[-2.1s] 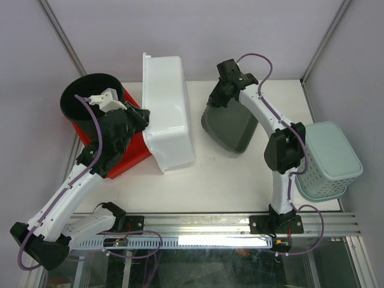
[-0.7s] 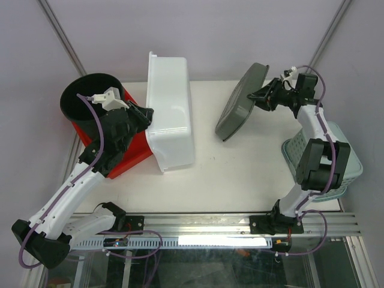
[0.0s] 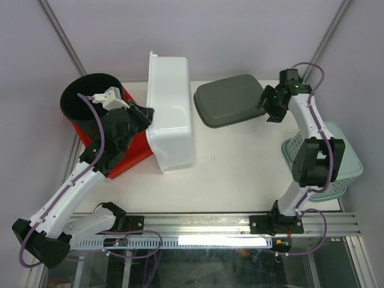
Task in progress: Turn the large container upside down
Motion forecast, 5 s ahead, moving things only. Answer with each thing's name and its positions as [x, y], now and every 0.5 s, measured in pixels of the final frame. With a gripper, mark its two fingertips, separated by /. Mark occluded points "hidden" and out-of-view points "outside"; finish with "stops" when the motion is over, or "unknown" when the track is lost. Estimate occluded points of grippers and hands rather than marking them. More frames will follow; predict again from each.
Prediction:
large white tub: [170, 114] [170, 114] [169, 113] [168, 114] [168, 115] [168, 115] [168, 115] [169, 115] [169, 114] [170, 113] [179, 113]
dark grey-green tray: [230, 101] [230, 101] [238, 104] [245, 104] [251, 104] [260, 105] [262, 105] [270, 104] [274, 104] [287, 105] [288, 105]
robot's left gripper: [149, 111]/[151, 109] [147, 112]/[150, 110] [145, 112]/[148, 111] [145, 112]/[148, 111] [143, 115]/[146, 113] [143, 115]/[146, 113] [143, 115]/[146, 113] [145, 114]/[147, 112] [145, 114]/[147, 112] [146, 112]/[149, 111] [158, 111]/[161, 109]
robot's right gripper: [253, 112]/[266, 120] [214, 106]/[218, 108] [230, 114]/[232, 116] [232, 103]/[234, 104] [212, 107]/[214, 108] [242, 113]/[244, 114] [220, 100]/[223, 101] [251, 123]/[253, 124] [231, 98]/[234, 99] [263, 120]/[266, 121] [243, 109]/[251, 113]

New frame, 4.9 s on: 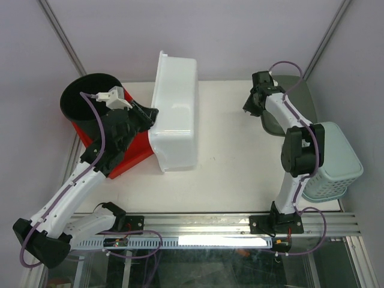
large white tub: [174, 113] [209, 109] [222, 106] [223, 107] [222, 111] [222, 117] [224, 118] [224, 118] [224, 118] [225, 117] [230, 113]
robot's left gripper: [154, 111]/[156, 110] [187, 99]/[190, 98] [193, 97]/[195, 94] [187, 112]/[189, 110] [185, 124]/[187, 122] [182, 136]/[187, 133] [181, 131]/[191, 127] [178, 119]/[190, 116] [185, 121]/[197, 118] [193, 119]/[204, 117] [201, 113]/[211, 112]
robot's right gripper: [247, 110]/[252, 113] [270, 99]/[285, 108] [287, 109]/[303, 119] [282, 119]/[298, 129] [275, 126]/[290, 135] [273, 130]/[288, 138] [266, 134]/[281, 142] [250, 146]/[264, 152] [238, 147]/[251, 154] stops

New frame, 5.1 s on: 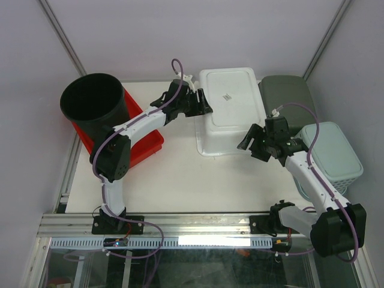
large white tub: [231, 112] [232, 110] [231, 106] [231, 106] [231, 106] [231, 106] [234, 104] stops
robot's left gripper: [202, 112]/[212, 111] [203, 104]/[215, 103] [181, 96]/[197, 94] [160, 98]/[178, 95] [142, 86]/[164, 85] [128, 99]/[152, 95] [129, 101]/[152, 97] [109, 91]/[134, 84] [109, 101]/[132, 95] [110, 105]/[133, 99] [120, 104]/[125, 103]
robot's right gripper: [238, 146]/[251, 154] [236, 140]/[247, 149] [232, 135]/[243, 143] [245, 129]/[257, 137] [239, 121]/[249, 125] [191, 128]/[200, 128] [198, 126]/[207, 126] [208, 120]/[222, 121] [212, 125]/[227, 126] stops

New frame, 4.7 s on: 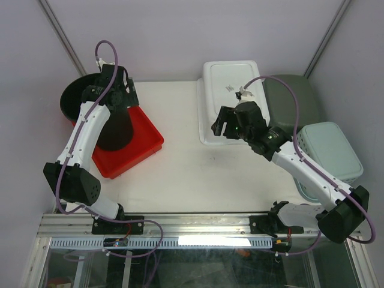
black bucket: [99, 112] [98, 116] [107, 79] [164, 108] [191, 147] [202, 158] [209, 163] [214, 166] [218, 165] [227, 167] [236, 163]
robot's left gripper: [112, 108]/[132, 104] [116, 94]/[117, 94] [113, 60]/[115, 59] [173, 95]/[174, 95] [184, 129]/[185, 129] [194, 143]/[195, 143] [196, 140]/[197, 140] [199, 143]/[200, 142] [202, 142]/[202, 141] [209, 142]/[210, 142] [217, 137]/[218, 135]
robot's right gripper: [213, 126]/[228, 128] [214, 128]/[229, 131] [215, 127]/[231, 129] [267, 99]/[288, 110] [254, 123]/[270, 135] [248, 146]/[260, 157] [252, 161]/[266, 172] [247, 161]/[255, 174] [253, 159]/[261, 171] [262, 158]/[272, 170] [266, 151]/[277, 163]

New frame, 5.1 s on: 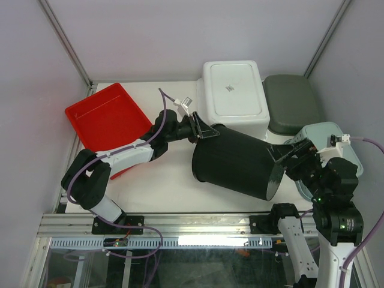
black bucket: [238, 162] [239, 174] [241, 182] [241, 182] [246, 177] [253, 168] [263, 160] stops
robot's left gripper: [216, 136]/[220, 134] [214, 160]/[223, 157] [203, 160]/[218, 159] [190, 159]/[205, 165] [203, 188]/[213, 196] [215, 172]/[227, 173] [223, 154]/[236, 154] [201, 135]/[216, 135] [138, 118]/[155, 109] [128, 115]/[147, 106] [134, 117]/[148, 112]
robot's right gripper: [267, 145]/[278, 155] [260, 136]/[266, 143] [254, 139]/[263, 147] [265, 149]/[280, 157] [267, 149]/[276, 154] [271, 137]/[284, 144] [285, 123]/[306, 133] [275, 129]/[295, 133] [221, 130]/[233, 127] [188, 148]/[208, 142] [199, 149]/[219, 143]

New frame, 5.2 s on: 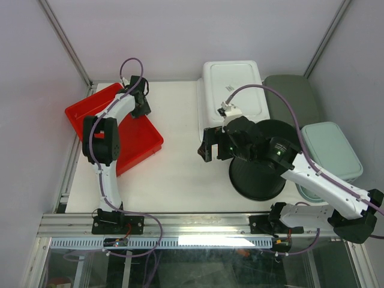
red tray: [114, 130] [129, 127] [155, 117] [170, 119] [167, 122] [164, 123] [173, 135] stops
robot's left gripper: [139, 117]/[146, 115] [159, 116]/[162, 116] [170, 102]/[172, 100] [176, 102]/[176, 100] [164, 104]/[164, 103] [148, 108]/[148, 105] [137, 134]/[145, 122] [120, 134]/[136, 122] [141, 118]/[162, 114] [138, 115]/[158, 110] [134, 106]/[155, 102]
robot's right gripper: [199, 150]/[220, 145] [210, 144]/[231, 140] [227, 136]/[249, 134] [228, 138]/[250, 137] [229, 142]/[251, 141] [230, 143]/[252, 142] [232, 144]/[254, 144] [234, 143]/[257, 143] [218, 117]/[244, 114] [203, 116]/[229, 110] [210, 110]/[236, 106]

